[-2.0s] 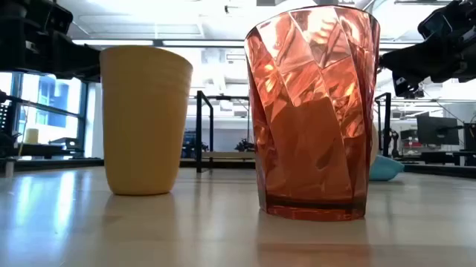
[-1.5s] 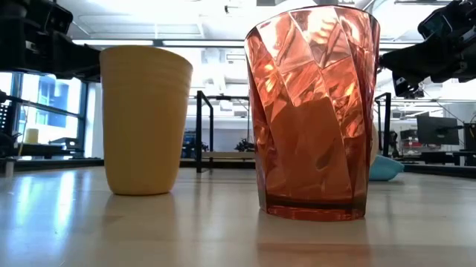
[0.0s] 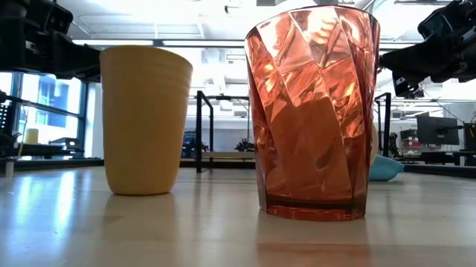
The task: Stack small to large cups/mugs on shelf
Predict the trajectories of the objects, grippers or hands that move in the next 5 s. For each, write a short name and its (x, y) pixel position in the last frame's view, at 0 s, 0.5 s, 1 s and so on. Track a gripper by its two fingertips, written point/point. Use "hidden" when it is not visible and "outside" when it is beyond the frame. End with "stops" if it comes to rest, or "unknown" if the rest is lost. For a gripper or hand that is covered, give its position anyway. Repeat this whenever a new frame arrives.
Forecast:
robot's left gripper: (123, 62)/(113, 58) (121, 56)/(109, 48) (109, 5)/outside (109, 6)/outside (108, 14)/outside (113, 20)/(97, 0) (117, 40)/(104, 21) (123, 47)/(114, 28) (123, 47)/(114, 28) (123, 48)/(114, 29) (122, 52)/(113, 33)
robot's right gripper: (381, 62)/(379, 64) (381, 62)/(379, 63) (376, 39)/(374, 41) (377, 32)/(375, 35) (375, 37)/(373, 40) (375, 40)/(373, 43) (372, 60)/(371, 62) (370, 68)/(369, 70) (387, 7)/(385, 11) (360, 13)/(358, 16) (361, 9)/(351, 38)

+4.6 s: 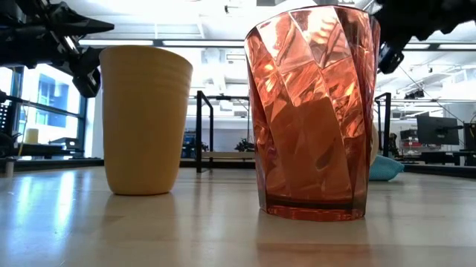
robot's left gripper: (123, 48)/(114, 29) (121, 57)/(113, 38) (120, 63)/(112, 44) (119, 62)/(111, 43) (119, 63)/(111, 43) (119, 63)/(111, 43) (119, 63)/(111, 43) (119, 64)/(111, 45) (120, 66)/(112, 48) (121, 69)/(114, 51) (121, 69)/(114, 51)
robot's right gripper: (357, 31)/(356, 35) (372, 19)/(364, 51) (380, 73)/(380, 95) (371, 122)/(373, 135) (351, 119)/(355, 130) (346, 121)/(349, 132) (345, 122)/(347, 128) (342, 118)/(342, 120) (315, 78)/(316, 79) (322, 75)/(324, 76) (328, 85)/(330, 86)

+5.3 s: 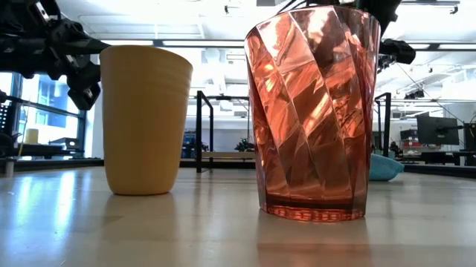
robot's right gripper: (335, 88)/(337, 88) (337, 97)/(339, 97) (334, 103)/(335, 103) (329, 109)/(331, 109) (325, 108)/(326, 108) (317, 115)/(318, 115) (318, 119)/(319, 120) (320, 122)/(321, 122) (322, 124)/(323, 125) stops

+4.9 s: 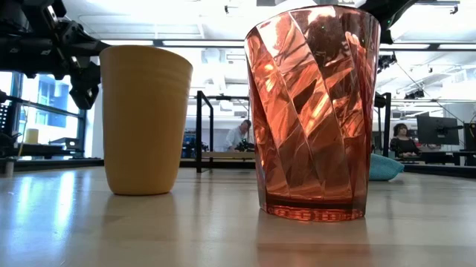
robot's right gripper: (326, 126)/(327, 126) (329, 121)/(330, 121) (327, 121)/(328, 121) (328, 122)/(329, 122) (326, 121)/(331, 122) (324, 121)/(331, 123) (326, 121)/(332, 123) (323, 120)/(331, 122) (323, 121)/(335, 123) (324, 113)/(335, 116) (323, 67)/(335, 70)

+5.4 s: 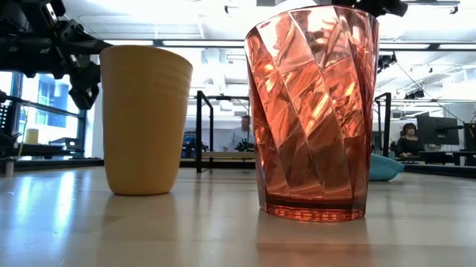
translucent red faceted cup: (312, 113) (312, 113) (312, 113) (312, 113) (312, 113) (312, 113) (312, 113) (312, 113) (312, 113) (312, 113) (345, 95)
robot's left gripper: (125, 69)/(120, 52) (125, 70)/(120, 53) (107, 53)/(95, 30) (87, 41)/(72, 15) (82, 40)/(66, 12) (86, 43)/(71, 15) stops
robot's right gripper: (328, 35)/(338, 41) outside/(353, 11) outside outside (343, 4)/(350, 38) (337, 34)/(348, 55) (333, 38)/(344, 59) (339, 36)/(350, 58) (341, 54)/(353, 77) (346, 63)/(355, 78) (353, 76)/(353, 76)

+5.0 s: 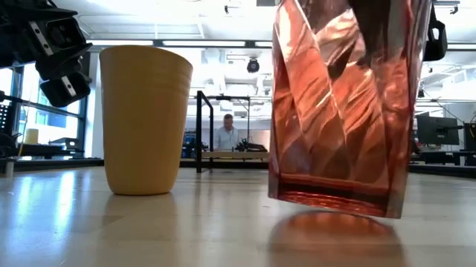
translucent red faceted cup: (345, 95) (321, 93) (293, 64) (284, 72) (281, 86) (275, 93) (272, 104) (276, 113) (275, 117) (275, 121) (276, 122)
robot's left gripper: (87, 43)/(72, 16) (87, 43)/(72, 16) (87, 43)/(72, 16) (87, 43)/(73, 16) (87, 43)/(73, 16) (92, 48)/(80, 21) (96, 50)/(84, 24) (97, 51)/(86, 26) (100, 53)/(89, 28) stops
robot's right gripper: (353, 76)/(353, 76) (334, 73)/(334, 73) (308, 49)/(308, 49) (297, 56)/(297, 56) (292, 71)/(292, 71) (290, 76)/(290, 76) (284, 92)/(284, 92) (288, 98)/(288, 98) (287, 105)/(287, 105) stops

